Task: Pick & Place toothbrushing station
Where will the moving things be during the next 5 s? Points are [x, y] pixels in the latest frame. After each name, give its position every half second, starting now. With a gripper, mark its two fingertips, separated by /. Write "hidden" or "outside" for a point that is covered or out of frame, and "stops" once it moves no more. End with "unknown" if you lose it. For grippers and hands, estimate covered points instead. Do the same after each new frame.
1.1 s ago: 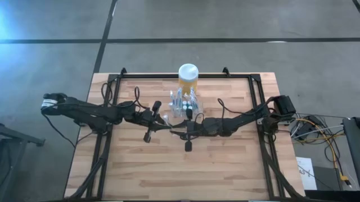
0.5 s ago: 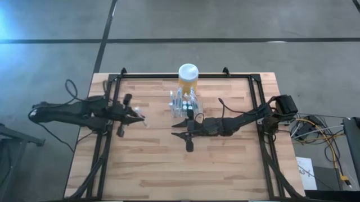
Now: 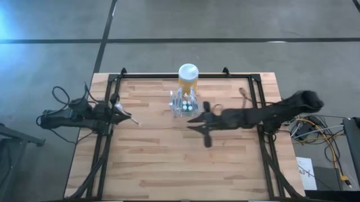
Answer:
plastic-wrapped toothbrush: [128, 115] [129, 115] [131, 117] [134, 119] [141, 120] [161, 119] [175, 104] [173, 103] stops
robot's left gripper: [135, 117]/[135, 117] [135, 118]/[135, 119] [135, 119]/[135, 120] [138, 121]/[137, 122] [147, 124]/[147, 125] [165, 119]/[165, 120] [180, 105]/[180, 106] [181, 104]/[182, 104] [182, 106]/[182, 106] [180, 102]/[182, 106] [169, 100]/[171, 107]
robot's right gripper: [186, 128]/[186, 123] [221, 114]/[221, 114] [228, 116]/[228, 116] [229, 117]/[229, 117] [226, 119]/[226, 119] [223, 116]/[223, 116] stops

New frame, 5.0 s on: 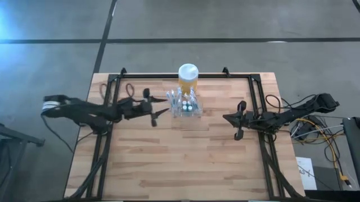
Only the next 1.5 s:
robot's left gripper: [169, 100]/[171, 107] [147, 105]/[147, 106] [146, 115]/[146, 115] [148, 122]/[148, 122]
robot's right gripper: [223, 116]/[223, 116] [226, 113]/[226, 113] [229, 115]/[229, 115] [232, 113]/[232, 113]

